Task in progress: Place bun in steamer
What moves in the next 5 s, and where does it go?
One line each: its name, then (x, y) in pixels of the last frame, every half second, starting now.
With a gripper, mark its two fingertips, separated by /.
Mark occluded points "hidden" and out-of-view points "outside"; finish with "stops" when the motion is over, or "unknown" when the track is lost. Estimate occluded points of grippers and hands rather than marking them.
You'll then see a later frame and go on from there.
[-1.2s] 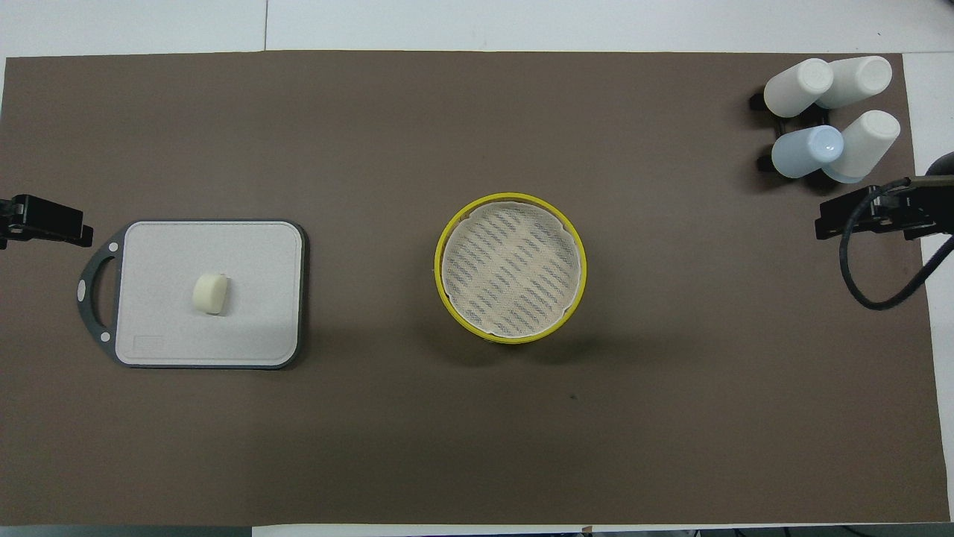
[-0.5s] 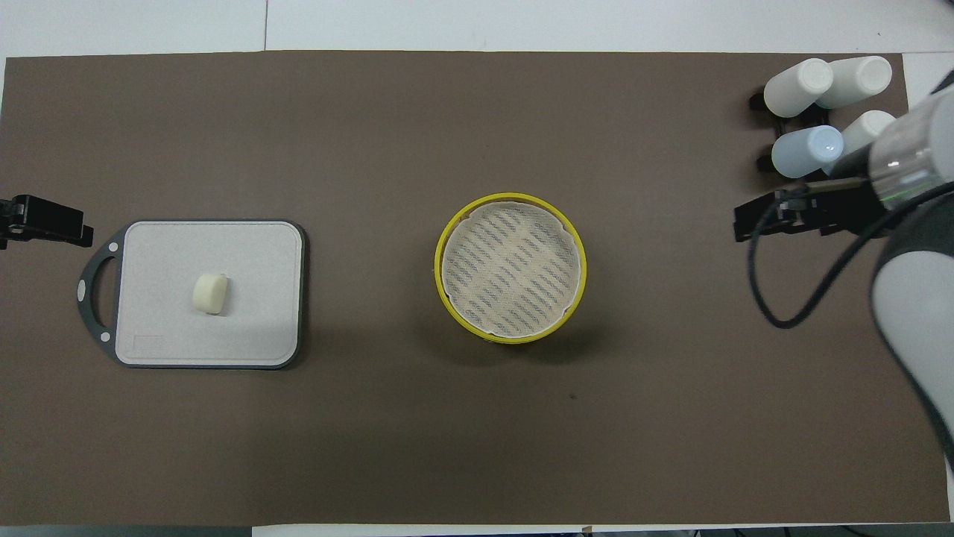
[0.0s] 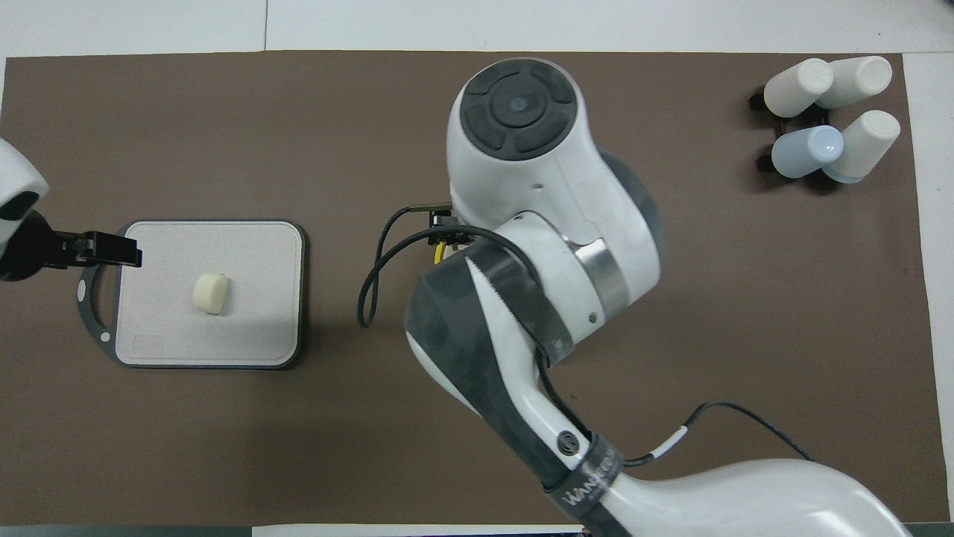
pale white bun: (210, 294) (210, 294) (212, 293) (211, 289) (230, 263) (343, 241) hidden hidden (490, 272) hidden hidden
yellow-rimmed woven steamer lid: (511, 267) (511, 267) (511, 267) (513, 265) (607, 240) (796, 208) (852, 221) (845, 224) hidden (549, 254) (522, 268)
robot's left gripper: (135, 258)/(64, 261) (231, 298)/(176, 294) (235, 293)/(184, 285) (222, 288)/(202, 285) (204, 265)/(180, 263) (364, 225)/(339, 230) (482, 257)/(458, 260) (501, 265)/(470, 269) (477, 247)/(421, 258) (287, 228)/(219, 245) (162, 234)/(88, 245)
robot's right gripper: (523, 241)/(455, 242) (474, 241)/(413, 245) (464, 273)/(412, 279) (442, 276)/(435, 277) (508, 244)/(503, 245) (744, 221)/(739, 223) (805, 242)/(800, 243) (803, 246)/(799, 248) (690, 229)/(684, 231) (501, 255)/(496, 256) (436, 288)/(431, 288)

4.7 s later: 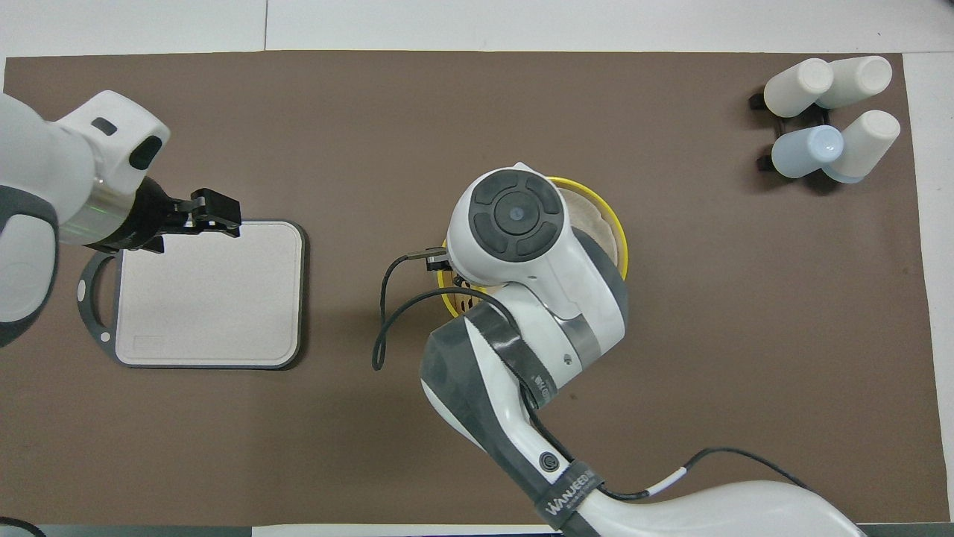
yellow-rimmed woven steamer lid: (549, 254) (511, 274) stops
robot's left gripper: (228, 227)/(158, 242) (148, 239)/(73, 248) (126, 245)/(48, 254) (127, 235)/(49, 240) (103, 229)/(19, 233) (75, 236)/outside (73, 243)/outside (80, 252)/outside stops
robot's right gripper: (473, 262)/(467, 262) (439, 284)/(434, 284) (443, 272)/(438, 273) (440, 270)/(435, 271) (447, 268)/(428, 269) (474, 267)/(416, 270) (647, 248)/(576, 245) (839, 268)/(762, 266) (817, 253)/(743, 256) (845, 247)/(770, 247) (918, 246)/(843, 243)

